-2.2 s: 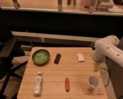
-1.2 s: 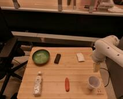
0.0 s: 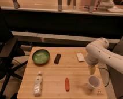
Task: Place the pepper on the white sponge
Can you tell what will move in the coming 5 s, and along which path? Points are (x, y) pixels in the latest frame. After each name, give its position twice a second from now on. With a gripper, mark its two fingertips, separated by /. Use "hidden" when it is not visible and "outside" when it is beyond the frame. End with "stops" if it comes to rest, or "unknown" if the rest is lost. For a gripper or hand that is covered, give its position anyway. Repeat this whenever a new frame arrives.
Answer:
robot's right gripper: (91, 74)/(86, 60) (89, 75)/(82, 62) (88, 77)/(80, 64) (85, 77)/(76, 65) (84, 79)/(74, 67) (82, 79)/(72, 68) (82, 80)/(70, 70) (80, 80)/(68, 71) (79, 80)/(66, 72) (77, 81)/(64, 74) (76, 82)/(63, 75)

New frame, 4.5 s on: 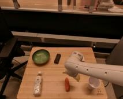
robot's right gripper: (77, 81)/(64, 74) (76, 82)/(63, 75) (75, 82)/(63, 75) (74, 83)/(62, 77) (74, 85)/(61, 80) (74, 86)/(61, 81) (72, 87)/(62, 83) (68, 86)/(65, 84) (68, 86)/(66, 86) (68, 85)/(67, 85) (69, 84)/(67, 84)

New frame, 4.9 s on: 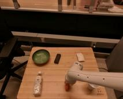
red pepper: (67, 84) (68, 84) (68, 83) (68, 81) (69, 79) (69, 77) (70, 77) (72, 76) (73, 74) (74, 73) (75, 72)
robot's right gripper: (69, 85)/(67, 84) (69, 84)/(68, 83) (70, 83)/(68, 82) (70, 81)/(69, 81) (70, 80)/(69, 79) (71, 79)/(69, 78) (72, 78)/(71, 77) (73, 77)/(72, 77) (74, 77)/(73, 76) (75, 75)/(74, 74) (77, 73)/(76, 72)

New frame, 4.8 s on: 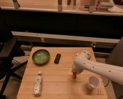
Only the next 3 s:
red pepper: (75, 72) (76, 71) (77, 69) (78, 67) (79, 67) (80, 66) (79, 64)
robot's right gripper: (76, 73)/(75, 73) (78, 72)/(76, 71) (79, 70)/(78, 70) (80, 69)/(78, 69) (81, 69)/(79, 68) (81, 67)/(80, 67) (80, 65)/(79, 64)

